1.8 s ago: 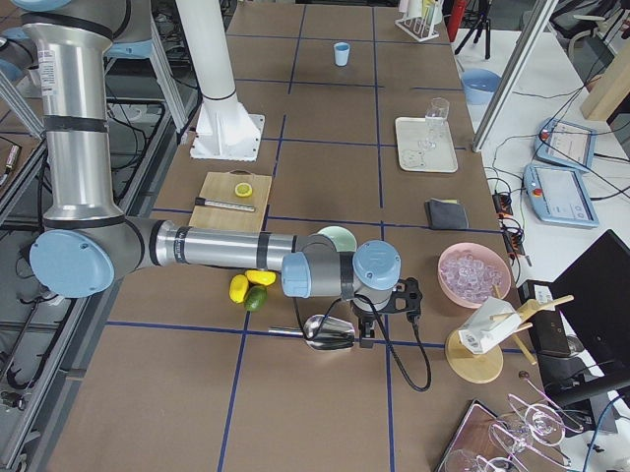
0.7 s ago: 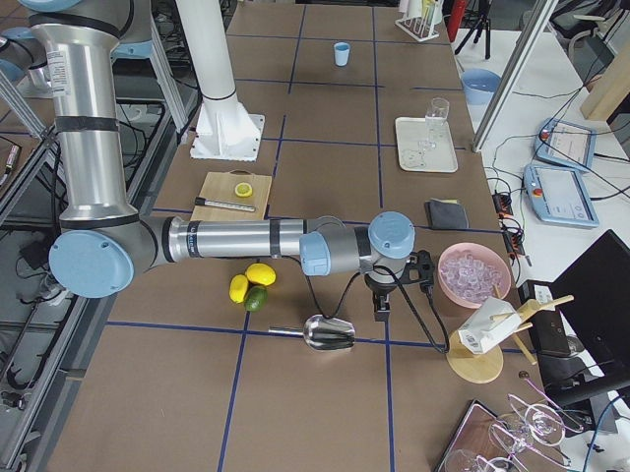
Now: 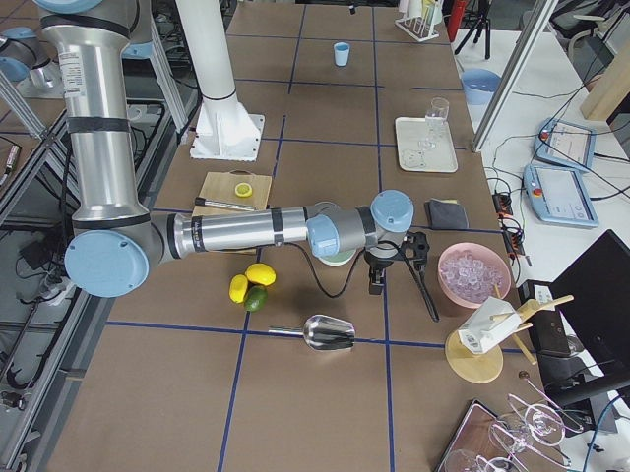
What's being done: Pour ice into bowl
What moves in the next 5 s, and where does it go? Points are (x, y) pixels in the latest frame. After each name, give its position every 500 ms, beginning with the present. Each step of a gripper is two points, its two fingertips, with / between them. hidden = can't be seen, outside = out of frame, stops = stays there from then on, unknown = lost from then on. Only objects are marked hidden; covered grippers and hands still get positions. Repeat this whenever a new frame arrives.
light green bowl: (336, 246) (336, 246) (336, 246) (336, 246) (336, 243) (336, 239) (343, 208) (354, 168) (349, 142) (342, 118) (339, 105)
robot's left gripper: (354, 8)/(351, 14) (342, 9)/(340, 16) (340, 13)/(340, 20) (341, 13)/(341, 21) (341, 13)/(341, 21) (339, 18)/(339, 27) (330, 30)/(331, 39) (327, 39)/(328, 47) (329, 43)/(331, 52) (332, 49)/(333, 59) (334, 50)/(335, 60)
robot's right gripper: (373, 256)/(372, 287) (356, 240)/(353, 268) (334, 246)/(330, 271) (327, 253)/(324, 277) (326, 257)/(324, 266) (329, 254)/(329, 255) (340, 229)/(340, 230) (347, 179)/(346, 180) (336, 139)/(335, 140) (329, 118)/(328, 119) (337, 108)/(337, 108)

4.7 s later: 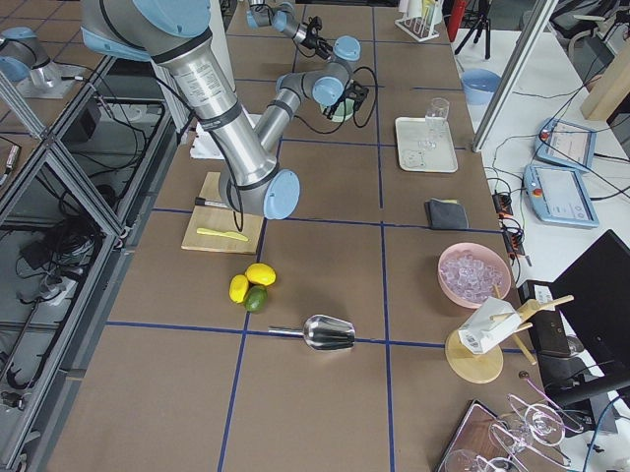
light green bowl: (339, 109) (340, 103) (340, 97) (338, 96) (334, 96) (331, 96) (328, 96) stops
robot's left gripper: (333, 51)/(334, 60) (334, 50)/(336, 60) (336, 49)/(337, 58) (337, 48)/(339, 58) (339, 49)/(341, 59) (344, 50)/(346, 59) (348, 47)/(351, 58) (349, 47)/(351, 57) (350, 49)/(353, 57) (354, 45)/(356, 53) (358, 38)/(358, 47)
robot's right gripper: (332, 115)/(332, 116) (337, 106)/(337, 107) (334, 104)/(334, 105) (332, 105)/(331, 106) (329, 105)/(329, 106) (326, 104)/(326, 105) (323, 103)/(323, 104) (324, 102)/(322, 105) (332, 93)/(325, 106) (339, 80)/(331, 96) (347, 78)/(338, 95)

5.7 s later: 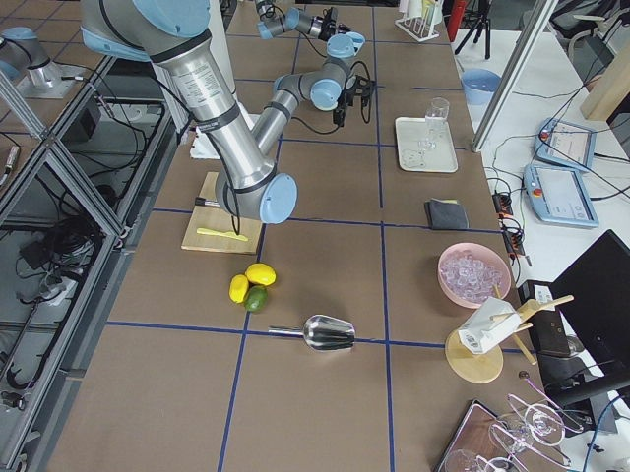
light blue cup: (353, 43) (345, 50) (343, 52) (340, 56) (338, 62) (335, 67) (333, 69) stops
robot's left gripper: (358, 41)/(356, 51) (351, 49)/(348, 59) (348, 49)/(345, 60) (347, 57)/(344, 69) (344, 64)/(339, 77) stops
robot's right gripper: (350, 112)/(342, 131) (353, 132)/(347, 151) (353, 148)/(349, 167) (354, 150)/(350, 169) (355, 151)/(352, 170) (355, 149)/(352, 168) (354, 148)/(352, 167) (353, 147)/(350, 166) stops

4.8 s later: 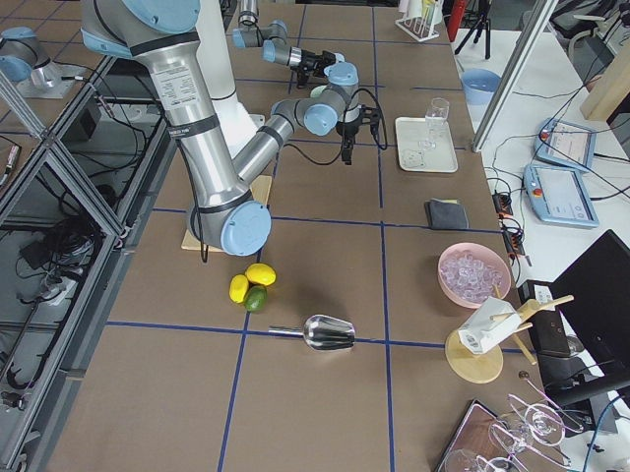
light blue cup: (332, 72) hidden hidden hidden hidden hidden hidden hidden (345, 39) stops
robot's left gripper: (343, 65)/(338, 73) (343, 65)/(338, 73) (343, 63)/(338, 75) (341, 66)/(336, 79) (339, 69)/(334, 82) (338, 70)/(335, 81) (341, 63)/(338, 73) (346, 44)/(344, 52) (350, 36)/(349, 43) (351, 38)/(350, 45) (352, 42)/(351, 49)
robot's right gripper: (352, 144)/(349, 164) (352, 140)/(348, 160) (351, 138)/(348, 157) (350, 137)/(346, 156) (348, 137)/(344, 156) (347, 137)/(343, 157) (345, 135)/(341, 153) (340, 125)/(335, 143) (336, 113)/(331, 130) (335, 99)/(329, 116) (335, 94)/(329, 109)

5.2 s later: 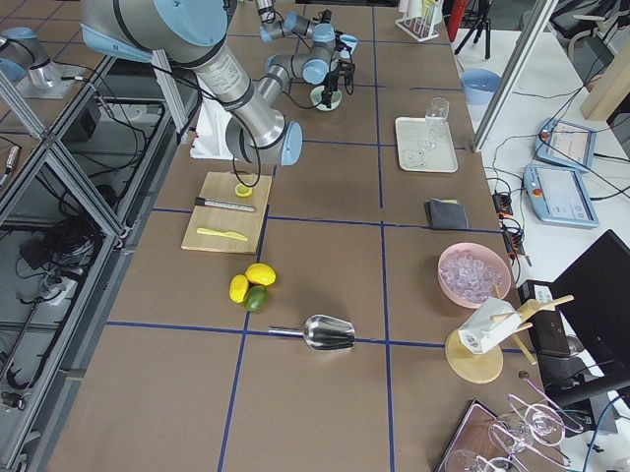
light green bowl: (326, 97) (326, 97) (326, 97) (326, 97) (326, 97) (326, 97) (329, 97) (335, 96) (341, 95) (346, 107) (350, 136)
robot's left gripper: (352, 43)/(351, 50) (352, 45)/(351, 52) (352, 46)/(351, 53) (352, 45)/(351, 53) (350, 44)/(349, 54) (350, 45)/(349, 55) (354, 41)/(351, 52) (354, 33)/(351, 44) (360, 25)/(357, 37) (373, 14)/(369, 28) (378, 11)/(373, 25)
robot's right gripper: (335, 92)/(329, 107) (332, 92)/(327, 107) (330, 93)/(325, 108) (330, 98)/(325, 113) (326, 101)/(320, 116) (324, 107)/(322, 113) (323, 107)/(323, 107) (324, 100)/(324, 101) (336, 95)/(336, 96) (349, 119)/(349, 119) (356, 147)/(356, 148)

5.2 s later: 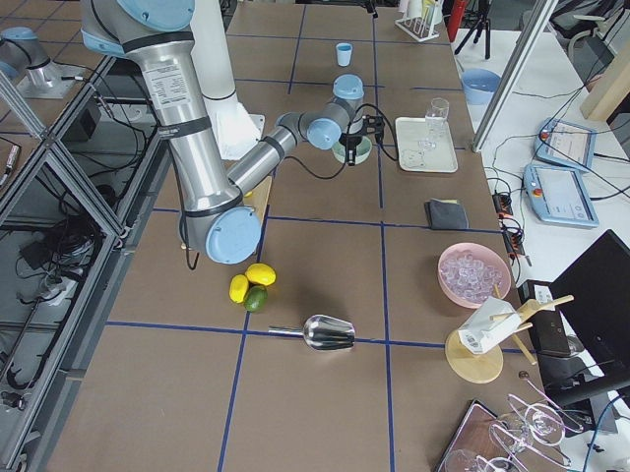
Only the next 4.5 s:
light green bowl: (351, 149) (341, 201) (333, 237) (332, 244) (331, 252) stops
robot's left gripper: (379, 5)/(375, 18) outside outside outside outside/(369, 0) outside/(368, 1) outside/(365, 2) outside outside outside
robot's right gripper: (352, 162)/(352, 163) (337, 215)/(337, 216) (332, 259)/(332, 260) (332, 268)/(332, 271) (336, 262)/(334, 286) (344, 277)/(345, 306) (351, 290)/(354, 324) (349, 299)/(350, 335) stops

